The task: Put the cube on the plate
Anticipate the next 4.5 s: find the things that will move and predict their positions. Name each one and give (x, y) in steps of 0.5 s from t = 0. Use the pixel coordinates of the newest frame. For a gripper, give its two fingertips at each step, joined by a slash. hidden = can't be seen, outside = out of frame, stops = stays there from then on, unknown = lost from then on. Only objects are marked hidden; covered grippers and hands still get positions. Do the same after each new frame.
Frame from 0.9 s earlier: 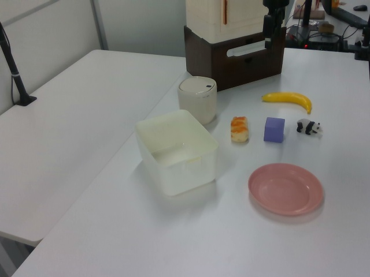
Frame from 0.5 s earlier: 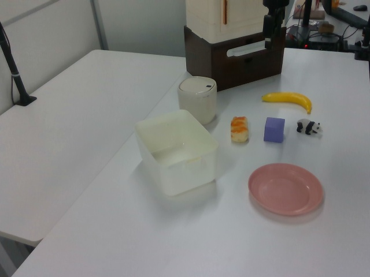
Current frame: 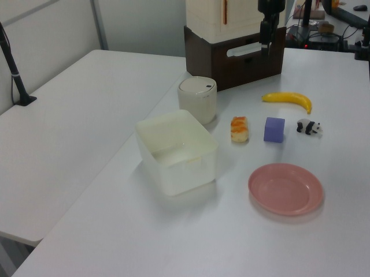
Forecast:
purple cube: (275, 130) (275, 130) (275, 130) (275, 130) (273, 129) (268, 133) (274, 157) (285, 179) (287, 185) (287, 185)
gripper: (271, 42)/(265, 54) (272, 59)/(268, 73) (282, 99)/(279, 114) (279, 115)/(276, 129) (279, 122)/(277, 131) (271, 119)/(270, 129) (276, 148)/(278, 160) (289, 168)/(293, 182) (284, 155)/(289, 177) (261, 98)/(254, 114)

